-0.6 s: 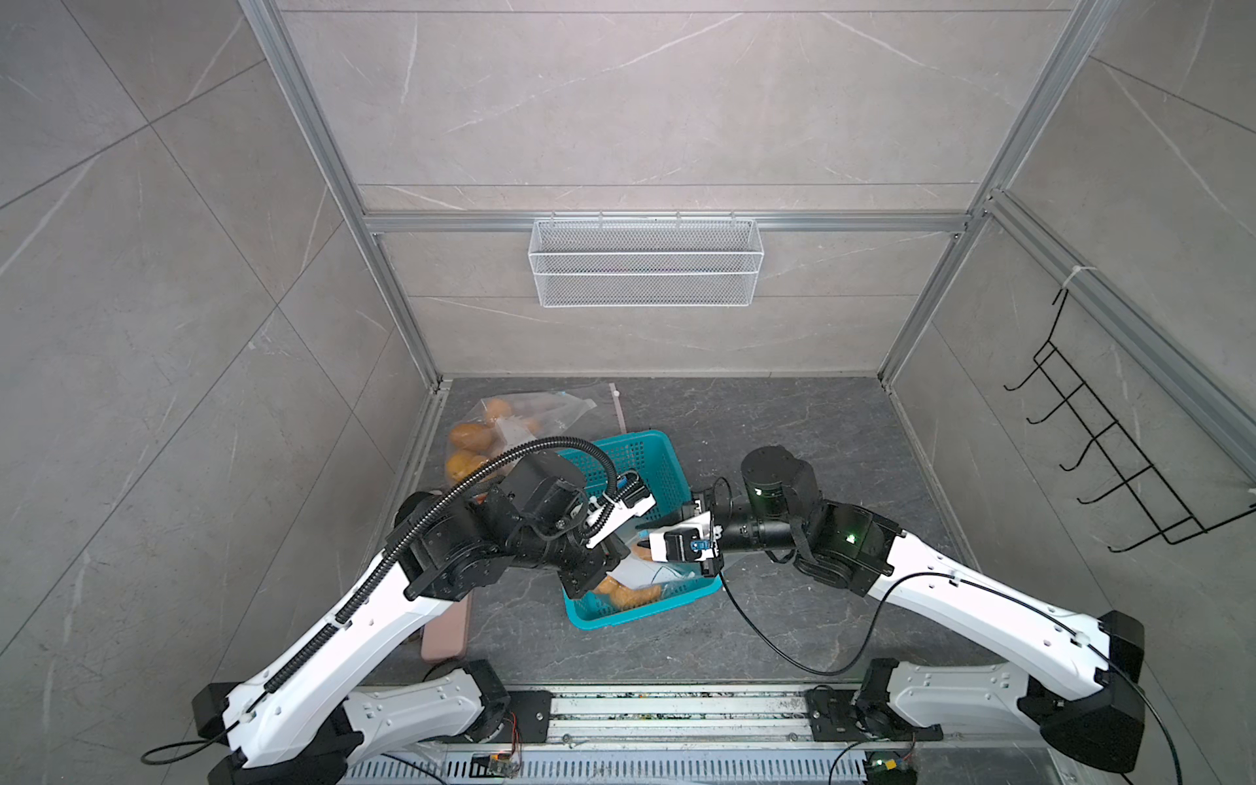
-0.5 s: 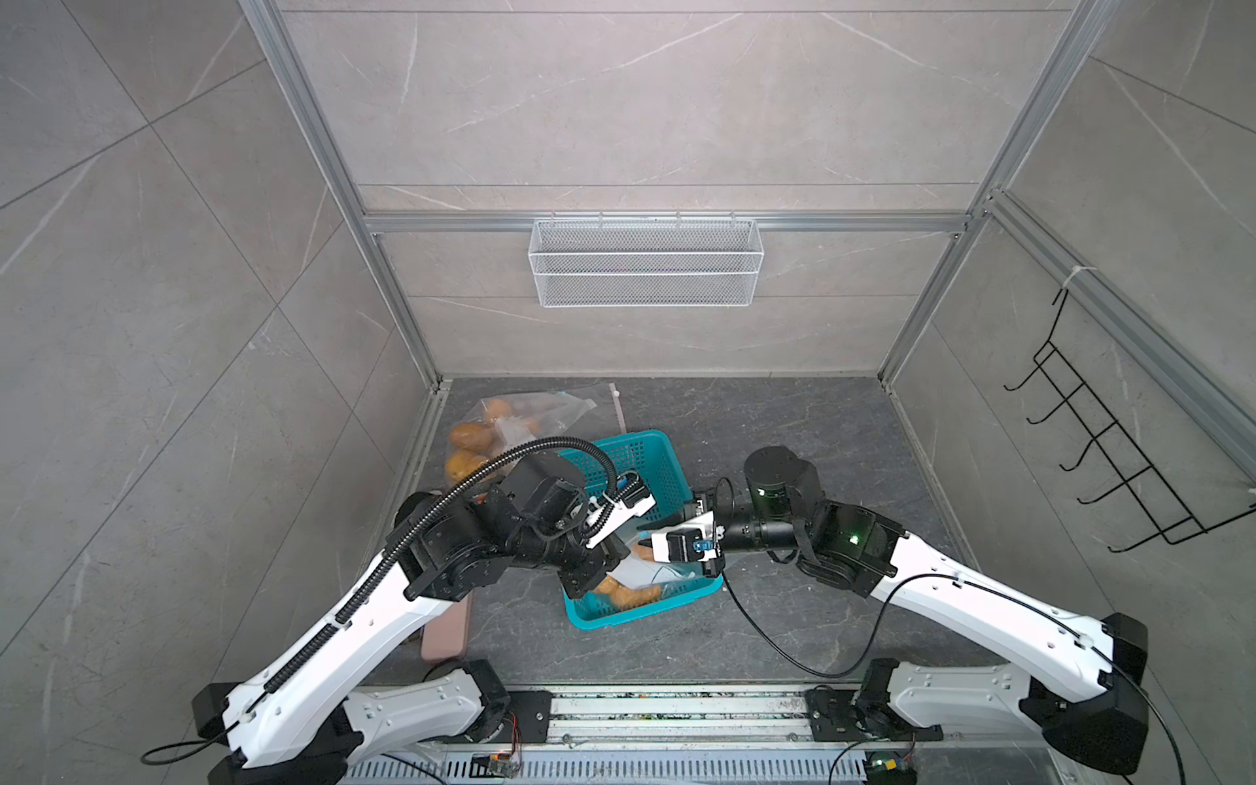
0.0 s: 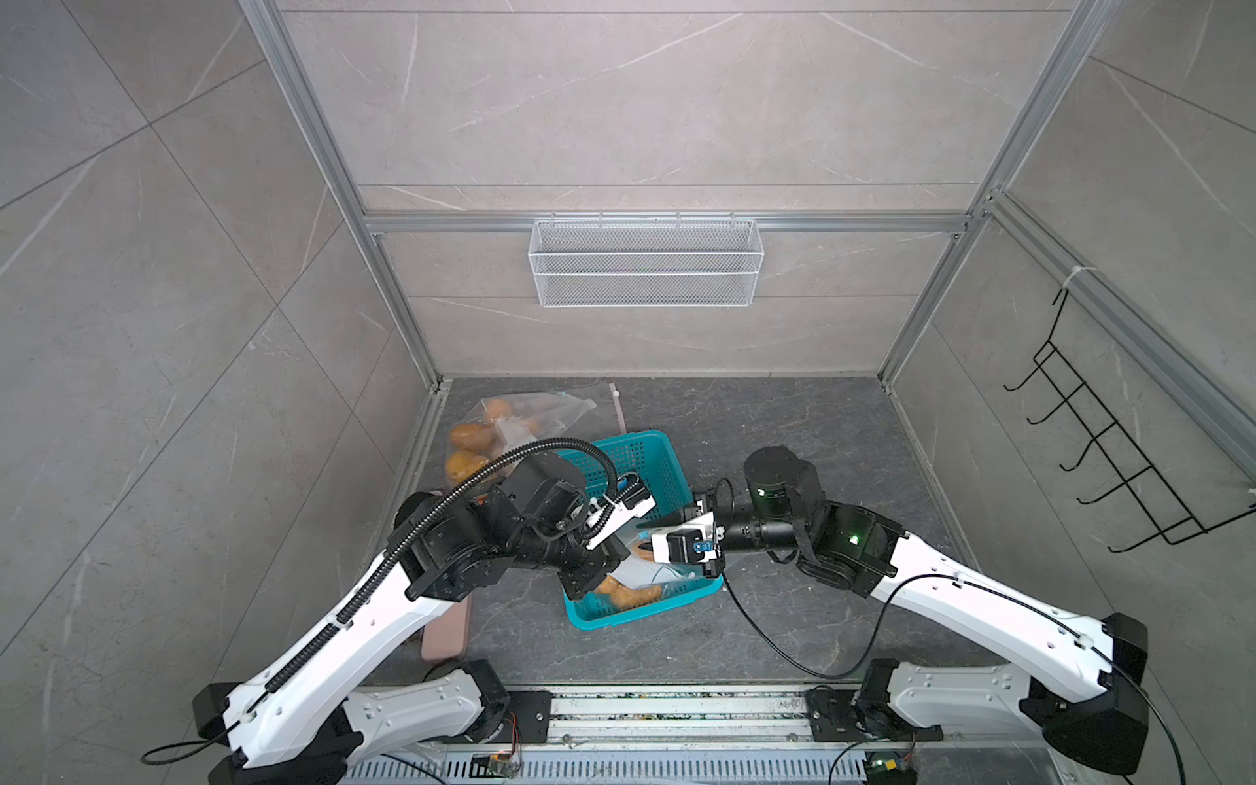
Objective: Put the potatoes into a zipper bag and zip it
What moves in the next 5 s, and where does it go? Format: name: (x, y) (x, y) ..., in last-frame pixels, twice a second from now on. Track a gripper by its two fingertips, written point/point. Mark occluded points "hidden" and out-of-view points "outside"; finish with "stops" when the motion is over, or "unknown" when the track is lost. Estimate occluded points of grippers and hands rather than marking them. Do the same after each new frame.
clear zipper bag of potatoes with blue zip: (634, 573) (634, 573) (635, 572) (636, 566) (628, 561) (630, 560) (635, 558) (638, 557) (638, 557) (634, 551) (624, 506)
robot's left gripper: (625, 554)/(626, 556) (625, 556)/(626, 558) (624, 557)/(625, 559) (607, 527)/(608, 528) (583, 515)/(584, 516) (573, 512)/(575, 514) (570, 512)/(571, 514) (570, 512)/(571, 514) (570, 512)/(572, 514) (570, 507)/(572, 508) (589, 437)/(591, 438)
robot's right gripper: (640, 545)/(637, 527) (639, 546)/(637, 532) (638, 543)/(637, 536) (631, 527)/(631, 521) (641, 524)/(641, 518) (678, 537)/(678, 531) (720, 549)/(720, 543) (728, 556)/(729, 551) (736, 559)/(737, 554) (738, 583)/(741, 537) (741, 589)/(747, 548)

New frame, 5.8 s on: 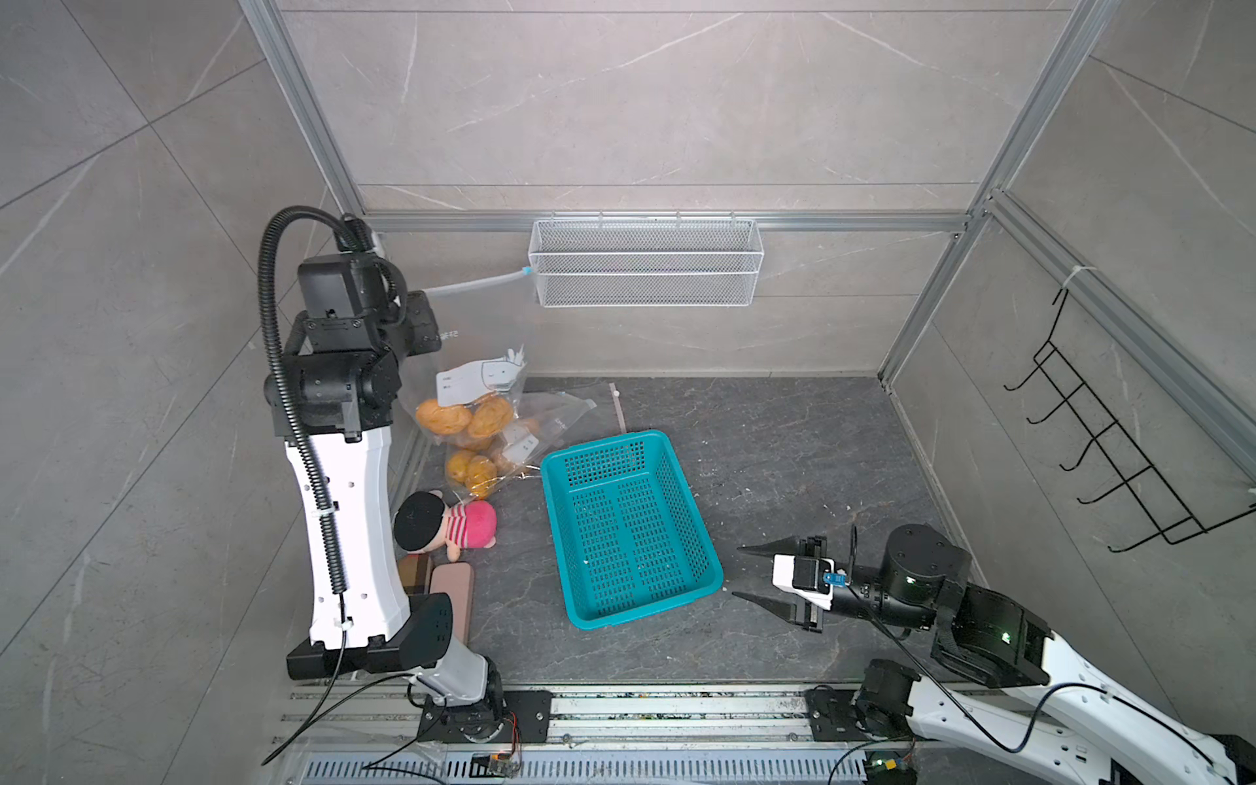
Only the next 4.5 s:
clear zipper bag of potatoes with blue zip: (469, 365) (437, 392) (505, 396) (533, 416) (540, 418) (540, 418) (540, 418) (545, 414) (552, 406) (552, 406)
robot's left gripper: (402, 311)/(404, 310) (381, 304)/(383, 303) (552, 377)/(553, 376) (598, 428)/(611, 427) (522, 406)/(575, 402) (452, 514)/(508, 498) (433, 541)/(483, 520) (466, 505)/(514, 497) (473, 491)/(520, 485) (473, 491)/(520, 486)
robot's right gripper: (730, 591)/(735, 551) (719, 590)/(724, 551) (721, 595)/(725, 557) (720, 596)/(726, 558) (726, 554)/(750, 513) (770, 502)/(826, 491) (813, 500)/(867, 509) (810, 484)/(861, 493) (799, 477)/(848, 481) (797, 479)/(845, 482)

